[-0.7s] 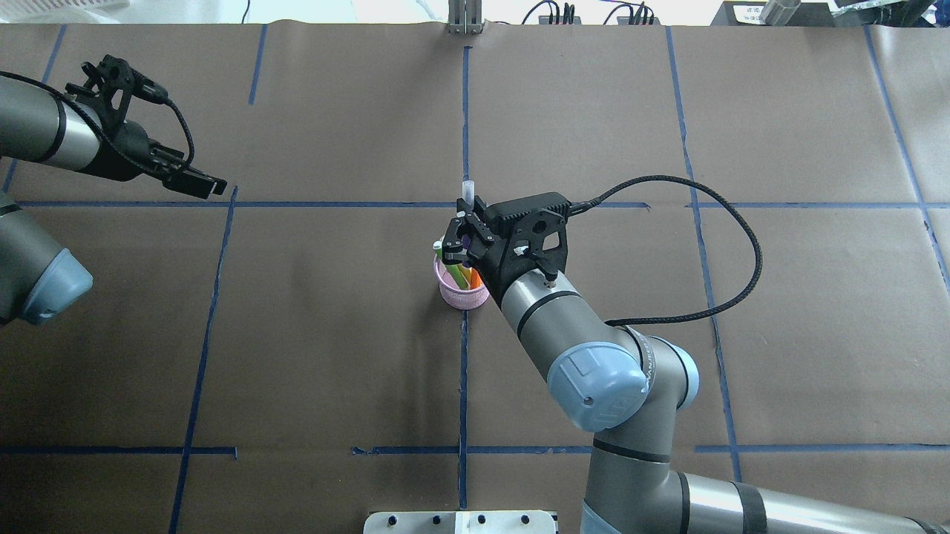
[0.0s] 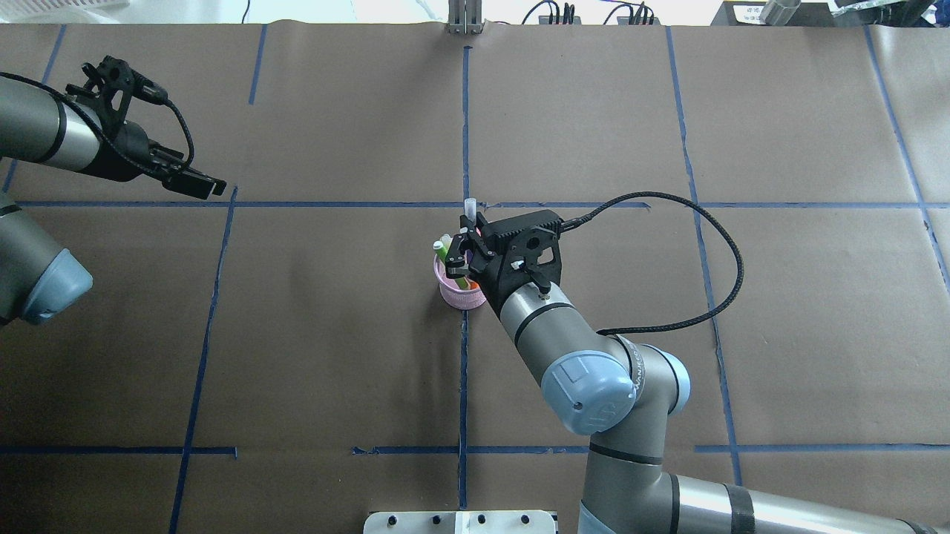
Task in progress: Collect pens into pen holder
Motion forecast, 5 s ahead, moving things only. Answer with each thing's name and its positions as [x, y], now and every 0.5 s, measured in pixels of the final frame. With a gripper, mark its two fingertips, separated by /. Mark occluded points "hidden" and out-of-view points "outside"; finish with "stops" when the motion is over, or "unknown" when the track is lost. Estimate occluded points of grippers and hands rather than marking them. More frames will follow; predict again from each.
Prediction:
purple pen: [471, 239] [473, 254] hidden [473, 261] stops
robot's left gripper: [184, 161]/[223, 188] [184, 161]/[223, 188] [182, 159]/[221, 187] [139, 139]/[180, 167] [37, 114]/[87, 135] outside outside outside outside outside outside
robot's right gripper: [464, 219]/[475, 216] [452, 227]/[479, 220] [413, 226]/[475, 211] [447, 196]/[512, 182] [618, 154]/[684, 143] [807, 124]/[872, 114] [949, 132]/outside outside outside outside outside

